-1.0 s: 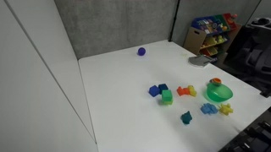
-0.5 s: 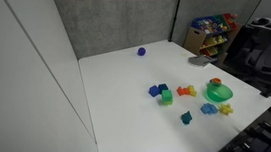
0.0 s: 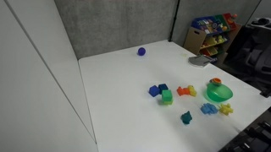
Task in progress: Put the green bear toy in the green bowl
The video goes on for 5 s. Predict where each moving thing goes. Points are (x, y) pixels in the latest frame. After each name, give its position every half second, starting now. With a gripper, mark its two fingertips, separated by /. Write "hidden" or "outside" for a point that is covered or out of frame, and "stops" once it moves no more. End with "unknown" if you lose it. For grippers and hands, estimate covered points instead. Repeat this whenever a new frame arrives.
dark green bear toy: (186, 118) (186, 118) (186, 118) (186, 118) (186, 118) (186, 118) (186, 118) (186, 118) (186, 118) (187, 115) (188, 110)
gripper: outside outside outside (260, 55)/(248, 62) (234, 70)/(223, 76) (228, 73)/(217, 78) (218, 85)/(206, 87) (206, 95)/(195, 97) (200, 106)/(190, 108) (195, 113)/(186, 116) (190, 116)/(187, 117)

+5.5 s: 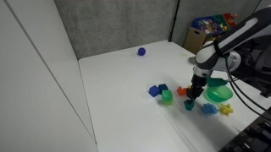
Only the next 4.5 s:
dark green bear toy: (189, 104) (201, 89) (213, 88) (225, 87) (221, 90) (217, 91) stops
gripper: (192, 104)/(190, 104) (204, 87)/(202, 87) (223, 82)/(220, 81) (227, 87)/(225, 86) (223, 90)/(221, 89) (220, 92)/(217, 91) (221, 87)/(212, 86) (218, 73)/(207, 73) (230, 59)/(216, 61) (247, 47)/(231, 51)

